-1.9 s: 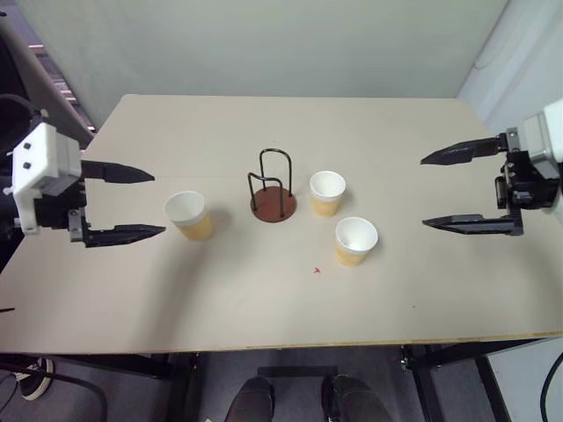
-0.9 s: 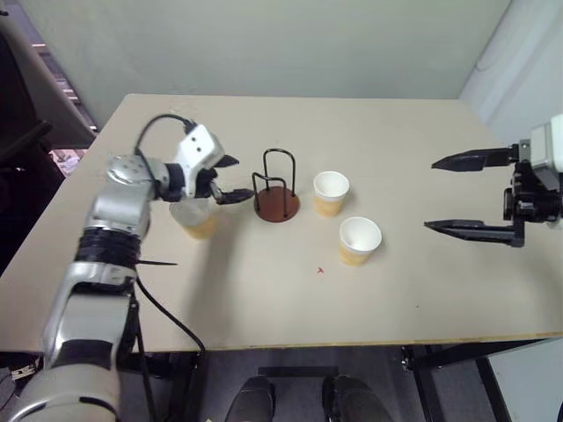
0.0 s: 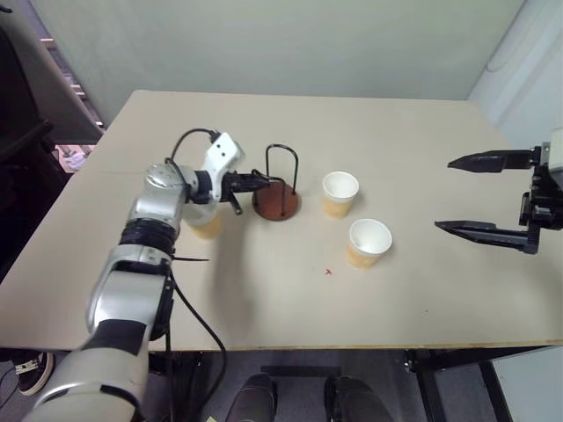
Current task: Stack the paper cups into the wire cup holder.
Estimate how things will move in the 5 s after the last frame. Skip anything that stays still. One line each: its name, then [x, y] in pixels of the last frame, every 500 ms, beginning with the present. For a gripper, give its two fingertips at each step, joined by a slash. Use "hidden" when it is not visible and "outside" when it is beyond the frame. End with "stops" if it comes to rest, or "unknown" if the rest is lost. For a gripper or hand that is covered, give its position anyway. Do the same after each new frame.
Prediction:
wire cup holder with wooden base: [275, 187] [299, 234] [310, 252] [315, 264] [314, 264] [310, 265] [307, 265] stops
paper cup: [369, 243] [371, 244] [371, 244] [371, 244] [370, 244] [366, 244] [384, 170] [344, 200] [309, 248] [303, 258] [303, 256]
paper cup: [340, 194] [341, 195] [342, 196] [342, 196] [340, 196] [334, 195] [331, 195] [331, 195] [329, 194] [328, 192] [329, 182]
paper cup: [201, 214] [204, 215] [204, 215] [204, 215] [201, 215] [195, 217] [192, 218] stops
left gripper: [268, 180]/[270, 184] [283, 218]/[285, 222] [301, 238]/[301, 243] [300, 243]/[302, 262] [254, 216]/[256, 245] [238, 209]/[243, 244] [229, 198]/[235, 233] [229, 204]/[235, 237] [220, 207]/[227, 241] [213, 198]/[226, 228] [224, 194]/[238, 225]
right gripper: [447, 165]/[435, 223] [442, 165]/[429, 223] [430, 180]/[418, 237] [410, 202]/[401, 254] [375, 220]/[372, 267] [362, 246]/[362, 274] [399, 174]/[379, 191] [354, 201]/[338, 216] [339, 164]/[332, 203] [327, 176]/[323, 211] [330, 180]/[320, 199]

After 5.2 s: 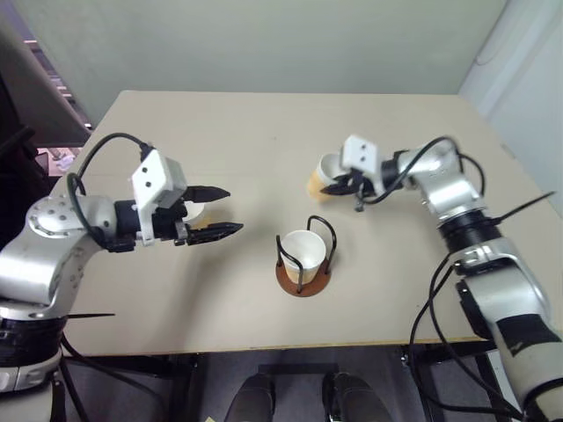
paper cup: [329, 178] [324, 188] [315, 215] [297, 245] [297, 248] [299, 248] stops
paper cup: [190, 217] [181, 218] [186, 216] [185, 216] [184, 216] [206, 209] [262, 191] [300, 199] [302, 220] [303, 232] [305, 241]
left gripper: [230, 193]/[244, 225] [221, 206]/[223, 244] [215, 222]/[216, 258] [194, 209]/[200, 243] [171, 199]/[181, 226] [201, 207]/[208, 228] [251, 192]/[261, 212] [287, 200]/[297, 219] [291, 222]/[297, 239] [298, 217]/[294, 244] [305, 199]/[288, 244]
right gripper: [333, 178]/[319, 191] [343, 189]/[318, 212] [322, 220]/[307, 237] [323, 186]/[321, 223] [347, 141]/[333, 181] [337, 158]/[327, 202] [344, 186]/[345, 242] [359, 201]/[361, 260] [381, 195]/[378, 250] [386, 194]/[385, 251] [381, 199]/[382, 254]

